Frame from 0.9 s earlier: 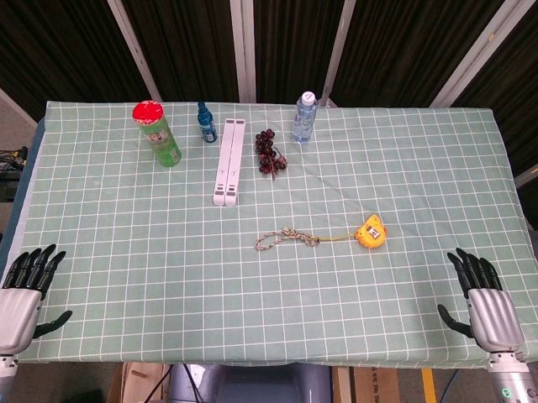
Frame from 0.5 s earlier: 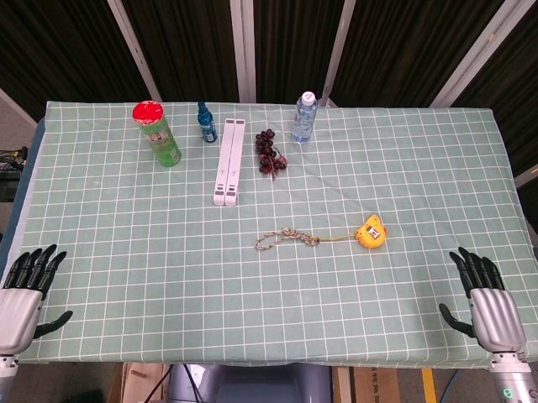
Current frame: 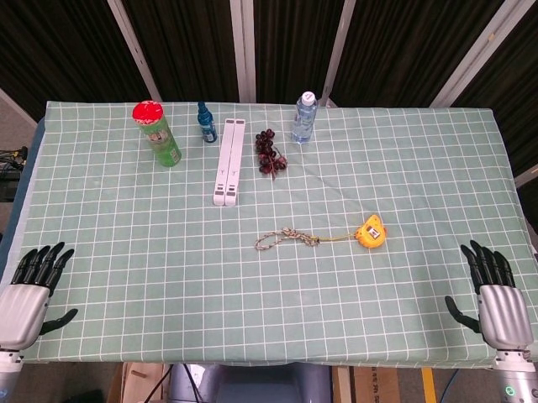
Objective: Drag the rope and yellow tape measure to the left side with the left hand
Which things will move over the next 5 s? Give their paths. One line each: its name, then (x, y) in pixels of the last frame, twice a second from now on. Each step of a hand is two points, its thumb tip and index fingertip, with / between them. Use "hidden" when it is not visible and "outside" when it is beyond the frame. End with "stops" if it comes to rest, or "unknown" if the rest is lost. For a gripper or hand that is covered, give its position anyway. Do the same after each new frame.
yellow tape measure: (371, 233) (371, 233) (371, 233) (371, 233) (371, 233) (371, 233) (371, 233) (371, 233) (371, 233) (371, 233) (349, 232)
braided knotted rope: (288, 238) (288, 238) (288, 238) (288, 238) (288, 238) (288, 238) (288, 238) (288, 238) (289, 235) (291, 230) (272, 218)
left hand: (77, 311)/(73, 250) (127, 268)/(134, 230) (196, 241)/(202, 220) (238, 246)/(248, 226) (253, 246)/(261, 232) (260, 246)/(267, 236) (261, 243)/(266, 236) (262, 240)/(266, 236) (263, 237)/(267, 233) (266, 226)/(269, 222) (244, 208)/(248, 203)

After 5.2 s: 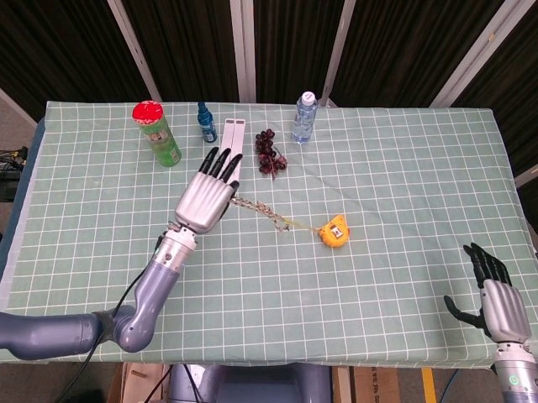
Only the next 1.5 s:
yellow tape measure: (335, 232) (280, 231) (192, 228) (152, 229)
braided knotted rope: (260, 211) (211, 203) (119, 195) (95, 222)
left hand: (230, 199)/(234, 194) (180, 189)/(183, 184) (84, 180)/(87, 175) (34, 209)/(34, 184)

